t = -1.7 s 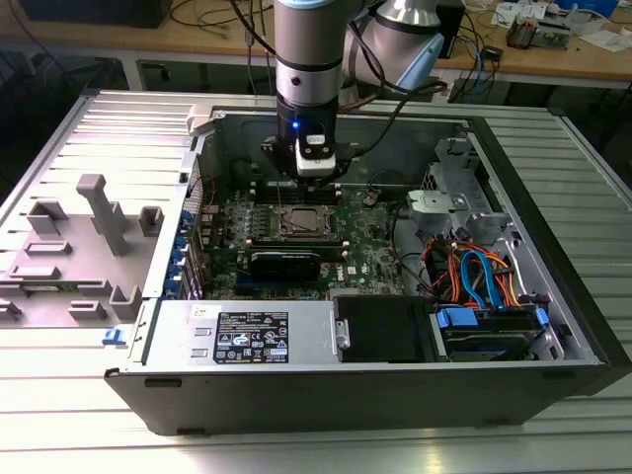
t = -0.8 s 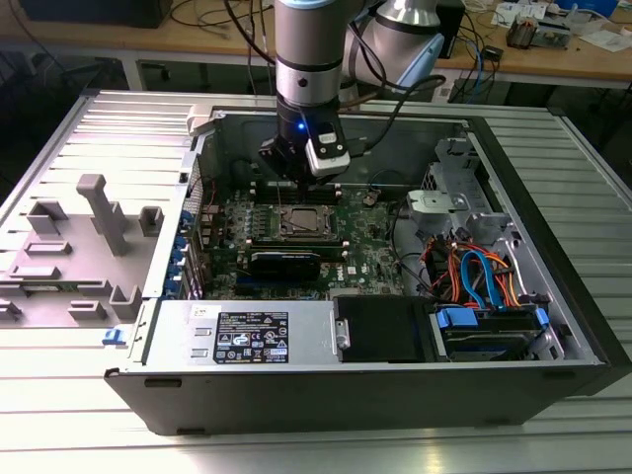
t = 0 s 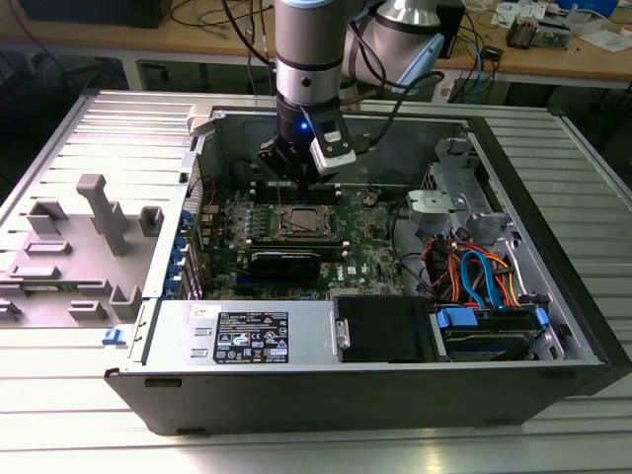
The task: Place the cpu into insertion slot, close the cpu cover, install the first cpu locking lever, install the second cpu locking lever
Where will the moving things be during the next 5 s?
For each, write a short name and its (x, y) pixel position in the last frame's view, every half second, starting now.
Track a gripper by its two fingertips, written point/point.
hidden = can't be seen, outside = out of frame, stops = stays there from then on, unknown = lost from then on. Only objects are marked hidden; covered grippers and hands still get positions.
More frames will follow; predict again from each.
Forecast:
gripper: (303, 198)/(302, 198) (303, 196)/(302, 196) (302, 195)/(302, 195) (302, 194)/(302, 194) (302, 193)/(302, 193) (302, 193)/(302, 193) (301, 193)/(301, 193) (297, 193)/(297, 193) (291, 193)/(291, 193) (287, 193)/(287, 193) (282, 193)/(282, 193)

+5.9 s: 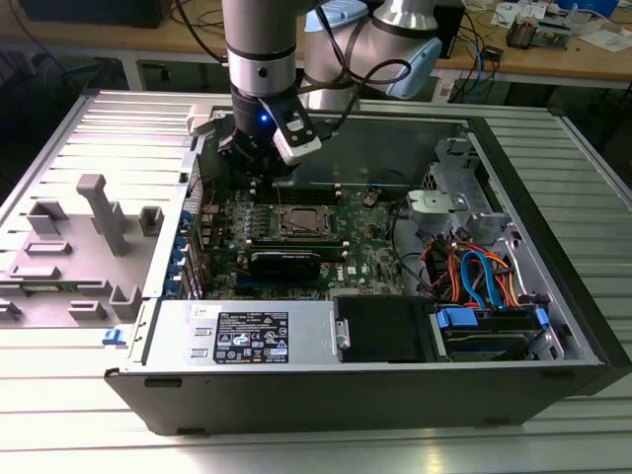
gripper: (267, 193)/(267, 193) (267, 191)/(267, 191) (267, 189)/(267, 189) (267, 187)/(267, 187) (267, 184)/(266, 184) (267, 181)/(266, 181) (268, 180)/(267, 180) (270, 180)/(269, 180) (272, 180)/(271, 180) stops

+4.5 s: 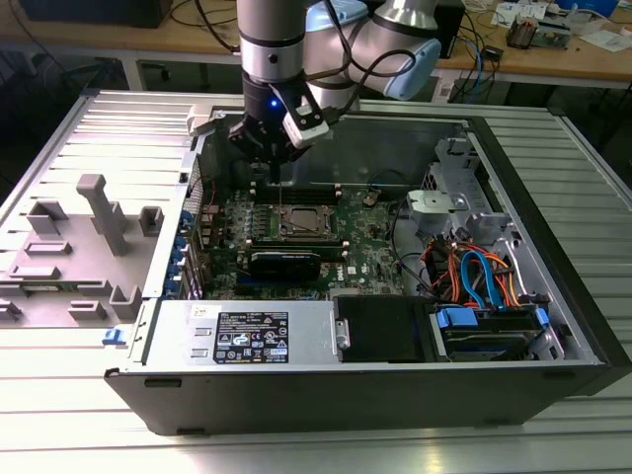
thin metal CPU locking lever: (280, 195) (281, 195) (289, 195) (298, 197) stops
gripper: (274, 179)/(273, 179) (276, 178)/(276, 178) (280, 177)/(279, 177) (280, 177)/(280, 177) (280, 176)/(280, 176) (280, 176)/(280, 177) (281, 180)/(281, 180) (286, 183)/(285, 183) (290, 185)/(290, 185) (293, 188)/(293, 188) (297, 190)/(297, 190)

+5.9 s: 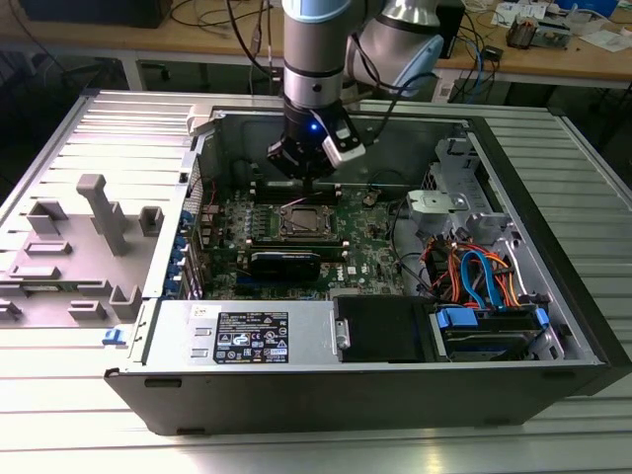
gripper: (306, 193)/(305, 193) (309, 194)/(309, 194) (312, 195)/(312, 195) (313, 197)/(313, 197) (313, 198)/(313, 198) stops

